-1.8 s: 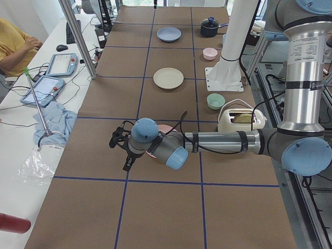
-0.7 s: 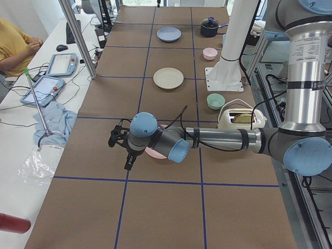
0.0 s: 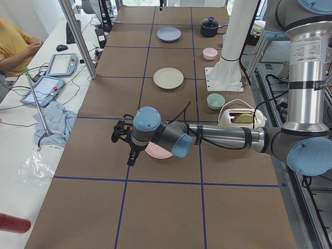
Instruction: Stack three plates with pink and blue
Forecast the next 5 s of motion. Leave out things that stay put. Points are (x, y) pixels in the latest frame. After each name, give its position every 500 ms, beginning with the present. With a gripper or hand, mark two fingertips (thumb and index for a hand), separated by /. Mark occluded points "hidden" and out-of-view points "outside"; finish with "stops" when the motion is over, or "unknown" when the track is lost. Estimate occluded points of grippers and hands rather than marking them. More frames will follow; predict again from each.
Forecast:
pink plate: (161, 142) (161, 142) (161, 142) (161, 142) (161, 142) (161, 142) (161, 142) (161, 141) (161, 135) (159, 109) (161, 90)
robot's left gripper: (131, 161)/(138, 144) (132, 160)/(139, 143) (132, 159)/(139, 142) (133, 158)/(140, 142) (139, 156)/(144, 140) (149, 161)/(154, 146) (152, 164)/(157, 151) (155, 162)/(159, 152) (156, 155)/(157, 154) (151, 131)/(151, 130) (160, 96)/(160, 95)
robot's right gripper: (161, 11)/(161, 8) (163, 16)/(162, 12) (165, 21)/(164, 18) (166, 25)/(166, 21) (166, 26)/(165, 22) stops

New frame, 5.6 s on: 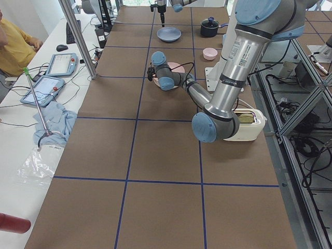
blue plate: (169, 34) (169, 34) (169, 34) (169, 34) (169, 35) (166, 35) (161, 36) (163, 48) (167, 61) (169, 71) (168, 76)
human hand on the right: (37, 47)/(40, 46) (37, 47)/(41, 46) (37, 47)/(41, 46) (38, 46)/(41, 46) (39, 43)/(42, 45) stops
robot's left gripper: (168, 85)/(168, 84) (166, 83)/(166, 83) (166, 85)/(166, 81) (166, 82)/(167, 73) (165, 80)/(165, 70) (161, 79)/(162, 69) (155, 92)/(157, 81) (153, 105)/(156, 95) stops
robot's right gripper: (164, 27)/(163, 23) (164, 27)/(163, 23) (164, 27)/(164, 23) (165, 29)/(164, 26) (166, 31)/(166, 28) (167, 30)/(167, 30) (163, 30)/(163, 30) (161, 42)/(162, 42) (171, 59)/(171, 59) (173, 63)/(173, 63) (173, 64)/(173, 64)

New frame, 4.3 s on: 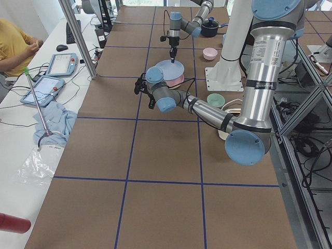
blue plate: (169, 70) (168, 74) (168, 77) stops
robot's left gripper: (152, 106)/(156, 96) (152, 107)/(156, 96) (152, 108)/(156, 98) (151, 113)/(155, 103) (144, 133)/(152, 123) (138, 155)/(149, 142) (135, 167)/(146, 153) (137, 171)/(147, 156) (137, 172)/(146, 156) (136, 170)/(146, 155) (142, 167)/(151, 152)
robot's right gripper: (173, 62)/(173, 62) (173, 64)/(174, 63) (171, 64)/(173, 63) (162, 51)/(165, 49) (160, 30)/(162, 27) (162, 14)/(162, 10) (164, 7)/(164, 3) stops

